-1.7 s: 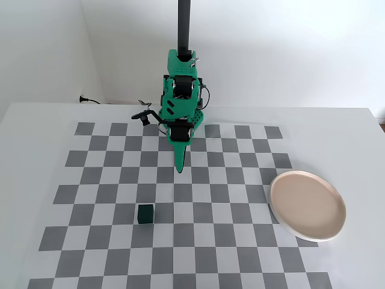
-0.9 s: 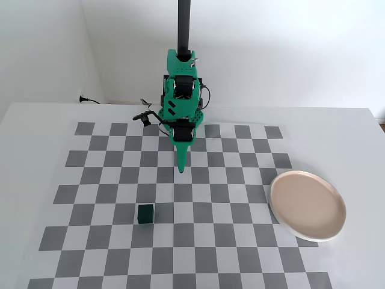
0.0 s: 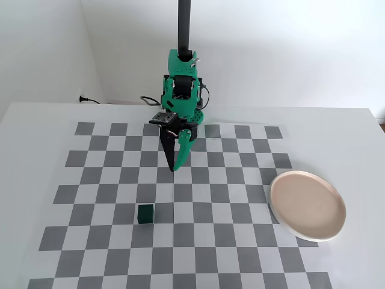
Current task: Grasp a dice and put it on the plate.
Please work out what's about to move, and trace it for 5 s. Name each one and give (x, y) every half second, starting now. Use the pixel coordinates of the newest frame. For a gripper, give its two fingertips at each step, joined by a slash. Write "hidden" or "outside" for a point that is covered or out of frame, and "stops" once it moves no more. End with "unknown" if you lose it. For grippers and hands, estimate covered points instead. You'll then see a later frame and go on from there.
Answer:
dark green cube: (146, 214) (146, 214) (146, 214) (146, 214) (146, 214) (146, 214) (146, 214) (145, 214) (159, 207) (183, 194) (230, 170)
gripper: (173, 172)/(173, 172) (169, 175)/(174, 176) (169, 178)/(183, 180) (152, 188)/(168, 191) (125, 201)/(144, 207) (130, 209)/(151, 214) (134, 213)/(156, 218) (134, 221)/(155, 226) (136, 223)/(148, 225) (174, 207)/(188, 207) (228, 181)/(240, 177)

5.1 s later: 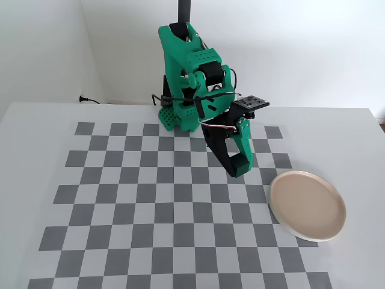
dark green cube: (239, 165) (279, 161) (297, 175) (315, 188) (329, 199) (324, 208) (320, 215) stops
gripper: (236, 178)/(247, 173) (275, 175)/(284, 168) (310, 193)/(318, 185) (328, 211)/(337, 203) (325, 211)/(334, 203) (320, 214)/(331, 205) (317, 202)/(326, 195) (302, 150)/(307, 147) (283, 94)/(283, 94) (237, 100)/(237, 100) (213, 131)/(213, 131)

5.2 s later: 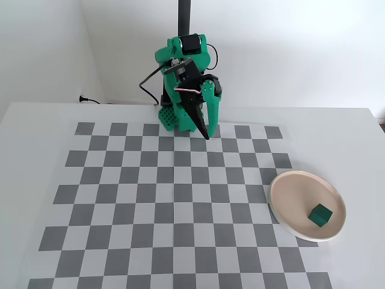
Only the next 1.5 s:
gripper: (209, 139)/(209, 139) (197, 155)/(197, 155) (176, 172)/(176, 172) (179, 173)/(179, 173)

